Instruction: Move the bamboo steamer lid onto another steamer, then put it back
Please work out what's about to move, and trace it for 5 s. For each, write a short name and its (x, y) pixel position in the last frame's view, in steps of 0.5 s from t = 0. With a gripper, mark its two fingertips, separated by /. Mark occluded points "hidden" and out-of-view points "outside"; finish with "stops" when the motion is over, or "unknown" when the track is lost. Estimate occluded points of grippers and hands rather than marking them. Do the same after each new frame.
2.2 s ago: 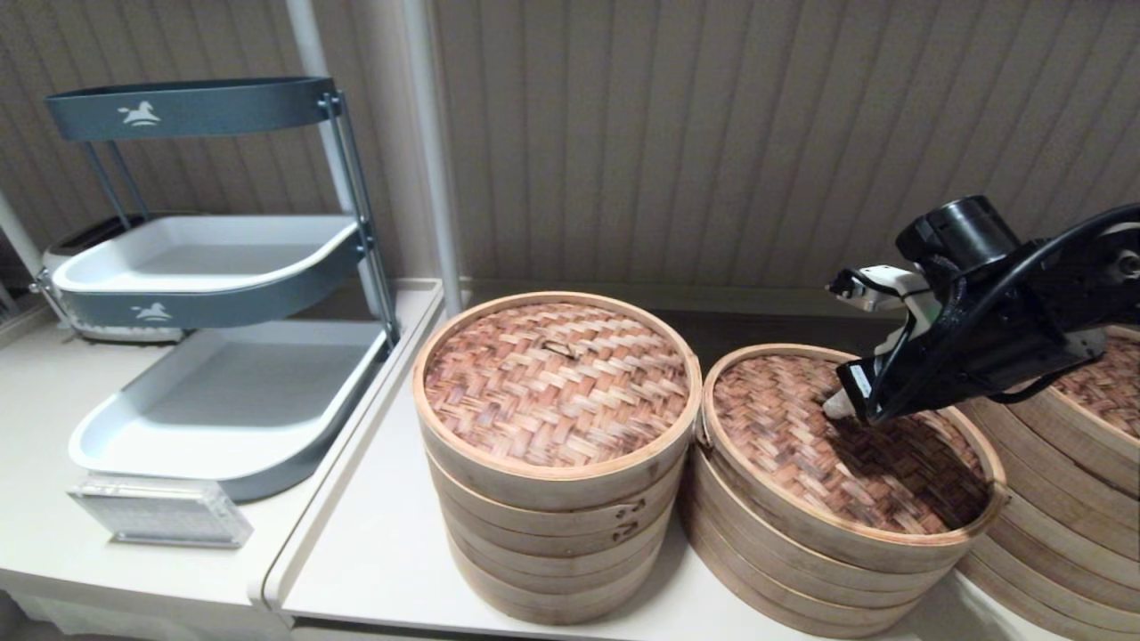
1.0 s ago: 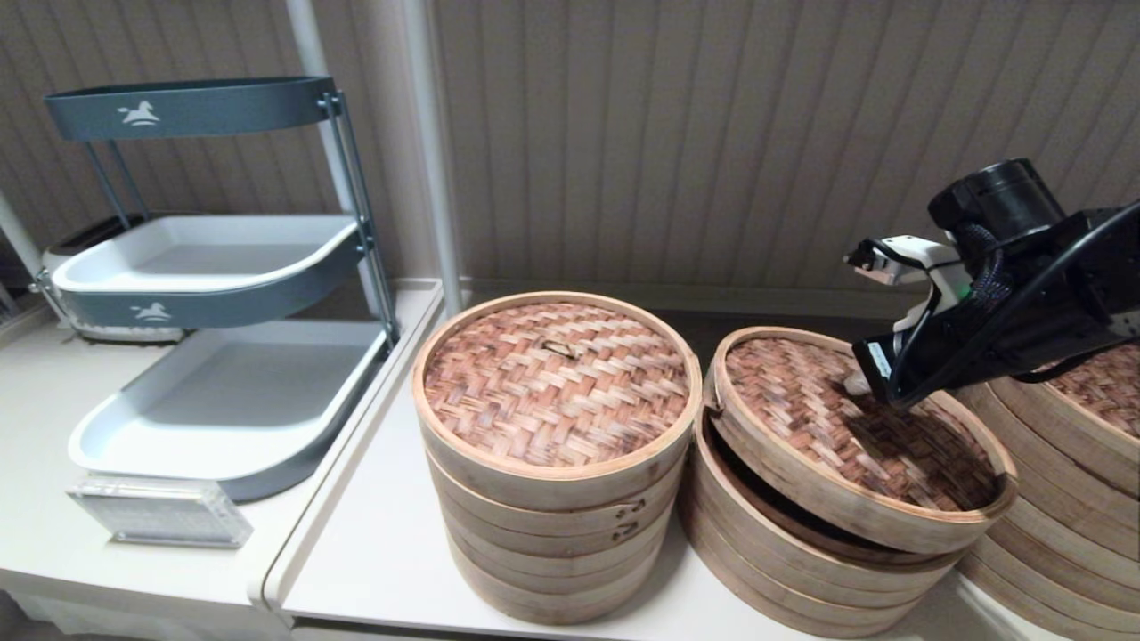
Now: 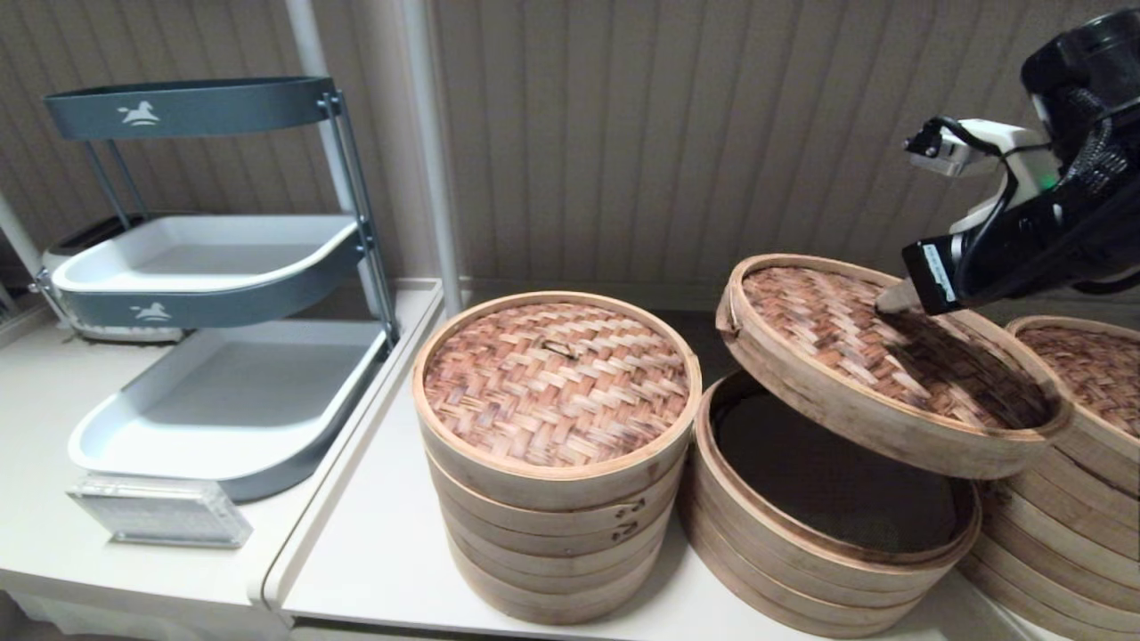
woven bamboo steamer lid: (896, 365) (875, 340) (825, 327) (778, 317) (724, 312) (671, 315) (635, 317) (608, 323) (588, 329) (576, 333) (557, 339)
robot's right gripper: (893, 310)/(899, 309) (878, 276)/(884, 274) (816, 266)/(822, 264) (767, 256)/(772, 253) (710, 249)/(715, 246) (670, 260)/(674, 256) (635, 260)/(639, 256) (607, 271)/(611, 267) (590, 274)/(593, 270) (577, 281)/(581, 277) (559, 285)/(563, 280)

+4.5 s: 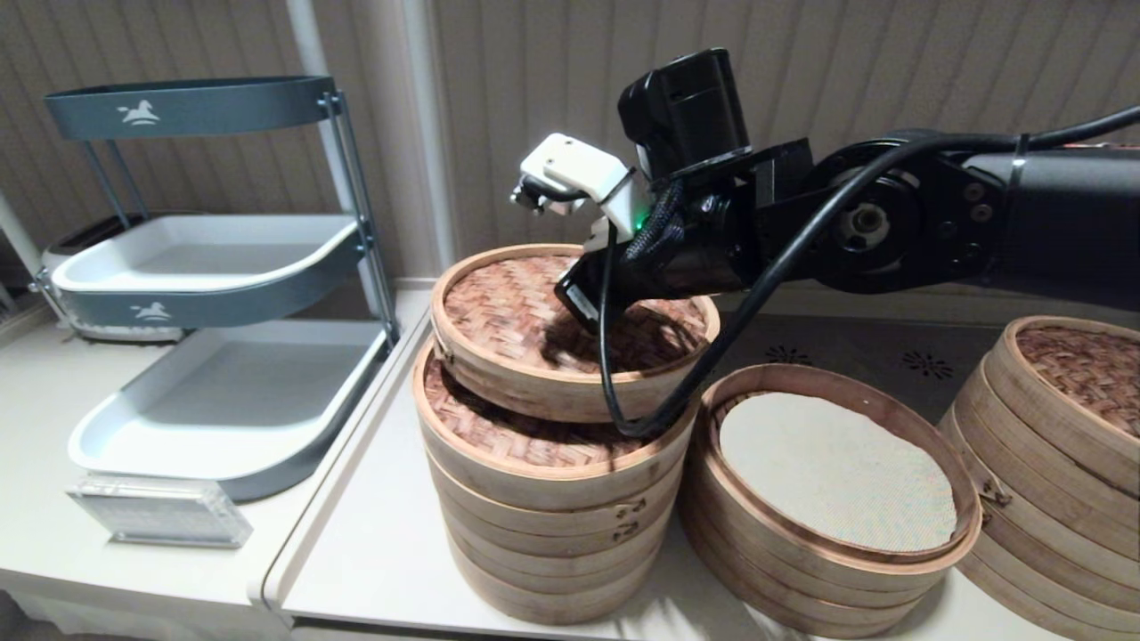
woven bamboo steamer lid: (575, 333) (555, 340) (554, 344) (554, 349) (557, 349) (559, 350) (556, 358) stops
robot's right gripper: (576, 280)/(579, 276) (558, 285)/(562, 281) (554, 295)/(557, 291) (556, 303)/(559, 298) (561, 299)/(564, 295) (561, 294)/(564, 290) (558, 304)/(561, 299) (563, 305)/(567, 300) (563, 302)/(567, 297) (558, 308)/(561, 303) (559, 315)/(563, 310)

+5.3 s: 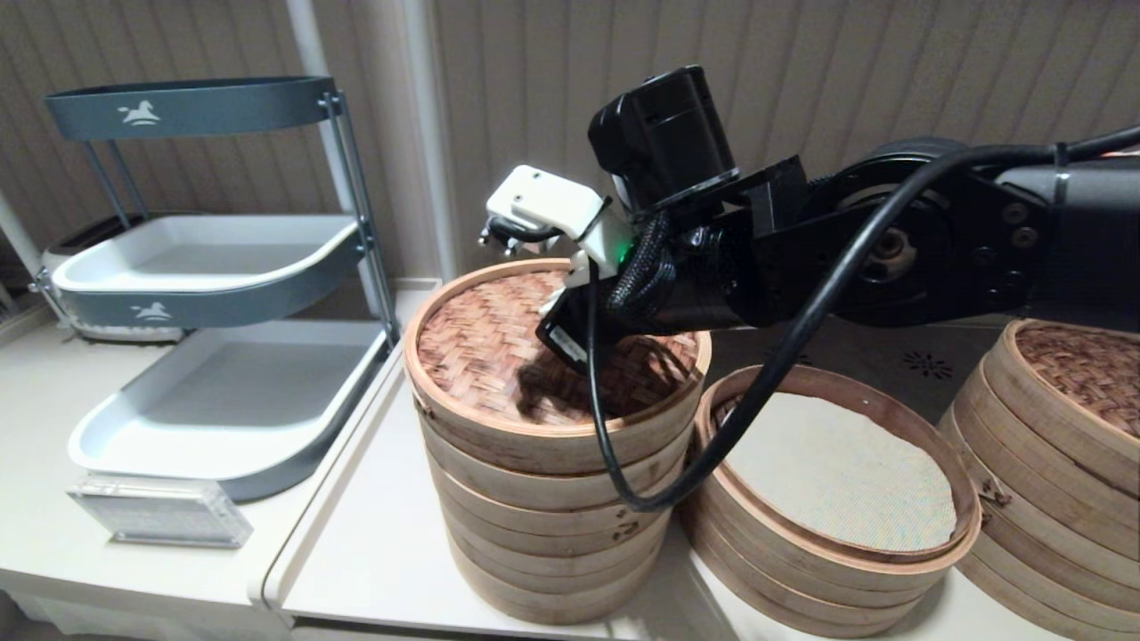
robot's right gripper: (562, 316)/(566, 311) (571, 324)/(579, 313) (550, 342)/(589, 285) (552, 307)/(612, 229) (615, 222)/(703, 145) (858, 138)/(936, 106) outside outside outside outside outside

